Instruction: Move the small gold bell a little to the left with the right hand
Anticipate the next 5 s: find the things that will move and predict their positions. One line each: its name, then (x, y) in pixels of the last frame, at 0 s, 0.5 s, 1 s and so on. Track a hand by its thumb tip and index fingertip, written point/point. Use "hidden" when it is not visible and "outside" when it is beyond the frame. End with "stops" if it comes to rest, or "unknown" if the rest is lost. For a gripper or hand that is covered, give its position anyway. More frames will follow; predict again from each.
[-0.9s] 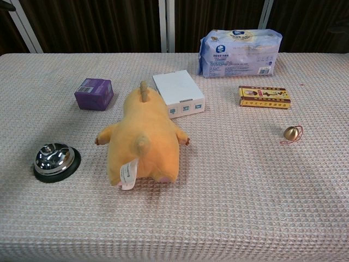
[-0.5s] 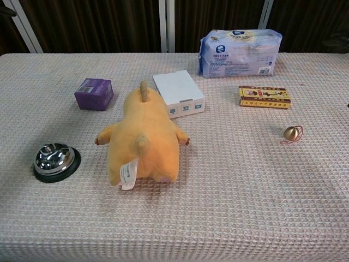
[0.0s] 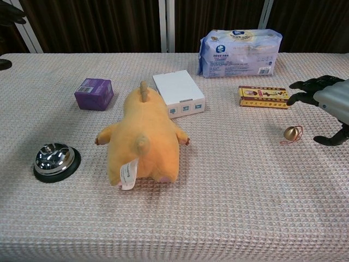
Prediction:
small gold bell with red string: (291, 133) (291, 133) (291, 133) (291, 133) (291, 133) (291, 133) (291, 127) (306, 97) (311, 104) (312, 120) (309, 133)
left robot hand: (11, 64)/(26, 22) outside outside outside outside outside outside (1, 79)/(11, 31) (2, 83)/(14, 34) (1, 84)/(13, 36) outside
right robot hand: (314, 139)/(287, 104) (297, 133)/(285, 117) (295, 129)/(289, 122) (297, 128)/(293, 124) (295, 128)/(293, 125) (295, 128)/(293, 125) (296, 122)/(294, 120) (310, 92)/(308, 90) (317, 98)/(315, 96) (316, 116)/(314, 113) (314, 128)/(312, 125)

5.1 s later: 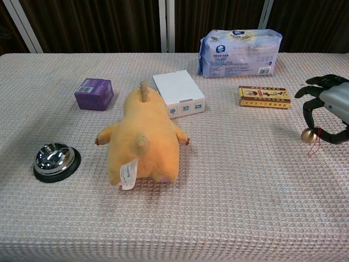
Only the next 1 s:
right robot hand: (314, 130)/(312, 128) (315, 138)/(306, 128) (335, 145)/(316, 90)

